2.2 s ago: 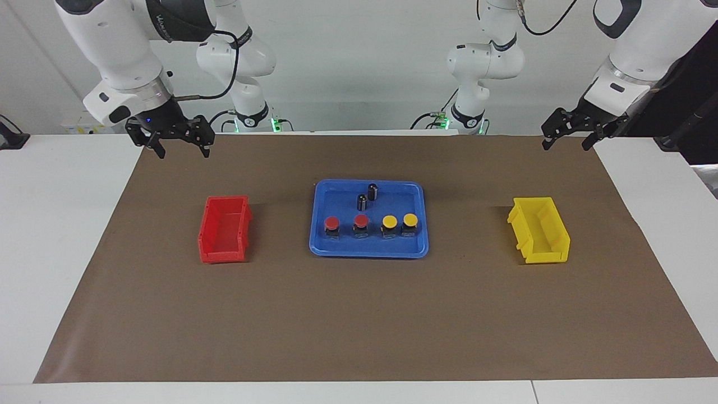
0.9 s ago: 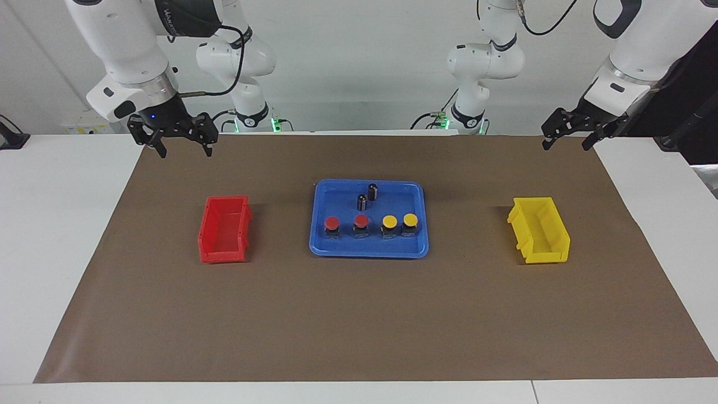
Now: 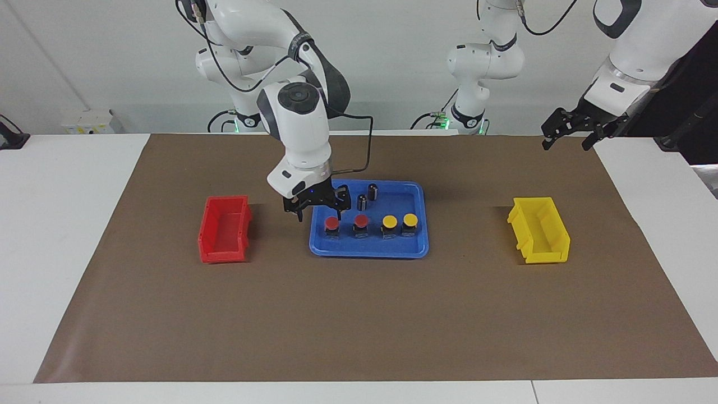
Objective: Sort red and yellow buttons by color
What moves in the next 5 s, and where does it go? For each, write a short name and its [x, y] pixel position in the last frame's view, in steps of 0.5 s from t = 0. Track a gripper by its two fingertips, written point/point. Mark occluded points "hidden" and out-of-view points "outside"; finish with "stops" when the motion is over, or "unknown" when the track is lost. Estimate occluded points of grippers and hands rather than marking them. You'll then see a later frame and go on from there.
red button: [332, 227] [332, 227] [332, 227] [332, 227] [331, 227] [315, 223] [256, 216] [221, 216] [225, 217] stops
yellow button: [409, 224] [409, 224] [409, 224] [409, 224] [409, 224] [409, 224] [409, 224] [409, 224] [412, 224] [448, 217] [517, 209]
robot's left gripper: [548, 147]/[585, 147] [548, 147]/[585, 147] [548, 147]/[585, 147] [547, 146]/[584, 146] [545, 151]/[582, 151] [461, 192]/[495, 192] [404, 222]/[430, 220] [400, 223]/[425, 221] [400, 224]/[422, 222] [429, 216]/[443, 214] [528, 206]/[543, 206]
robot's right gripper: [302, 220]/[338, 219] [310, 221]/[342, 220] [314, 228]/[344, 227] [318, 226]/[346, 224] [322, 227]/[341, 226] [313, 222]/[327, 222] [224, 204]/[240, 203] [214, 215]/[228, 213] [218, 216]/[232, 214] [215, 216]/[235, 214] [215, 208]/[242, 204]

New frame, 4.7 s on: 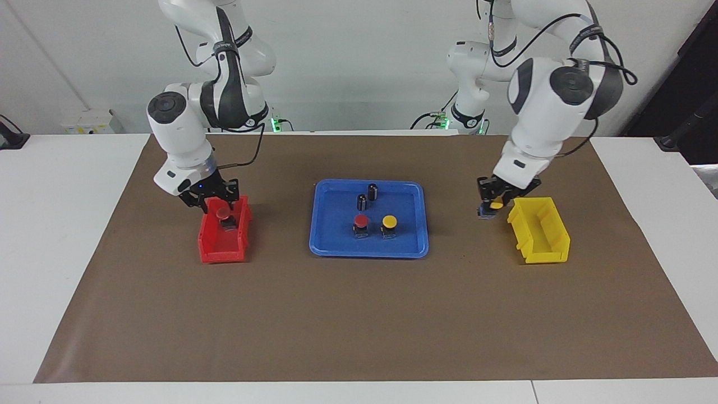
red button: [360, 226] [360, 226] [360, 226] [360, 226] [360, 226] [359, 226] [321, 227] [253, 229] [222, 232] stops
yellow button: [490, 208] [542, 211] [538, 217] stops
robot's left gripper: [483, 206]/[498, 204] [545, 208]/[559, 208] [539, 214]/[552, 214] [534, 218]/[547, 217] [533, 218]/[554, 217] [559, 190]/[595, 190] [549, 181]/[587, 182] [441, 228]/[474, 224] [379, 238]/[410, 233] [378, 233]/[407, 228] [385, 232]/[397, 229]
robot's right gripper: [208, 212]/[231, 209] [278, 210]/[309, 207] [342, 224]/[370, 223] [348, 227]/[375, 225] [348, 228]/[372, 226] [354, 227]/[369, 226] [324, 228]/[339, 228] [230, 227]/[246, 226] [211, 234]/[227, 232] stops

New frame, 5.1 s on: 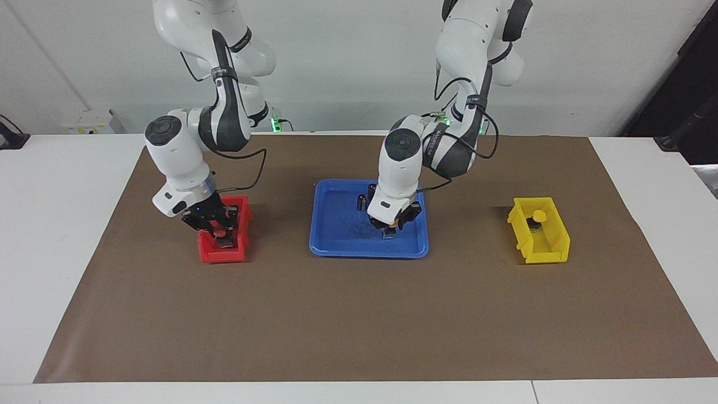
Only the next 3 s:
yellow button: [390, 227] [437, 229] [523, 229] [551, 233] [545, 237] stops
robot's left gripper: [386, 232]/[398, 229] [438, 233]/[451, 228] [532, 229]/[547, 228] [568, 237]/[584, 236] [564, 236]/[570, 235] [562, 230]/[563, 230] [553, 232]/[582, 229]
robot's right gripper: [215, 236]/[229, 234] [214, 237]/[233, 235] [199, 226]/[228, 222] [164, 178]/[205, 173] [126, 158]/[169, 157] stops

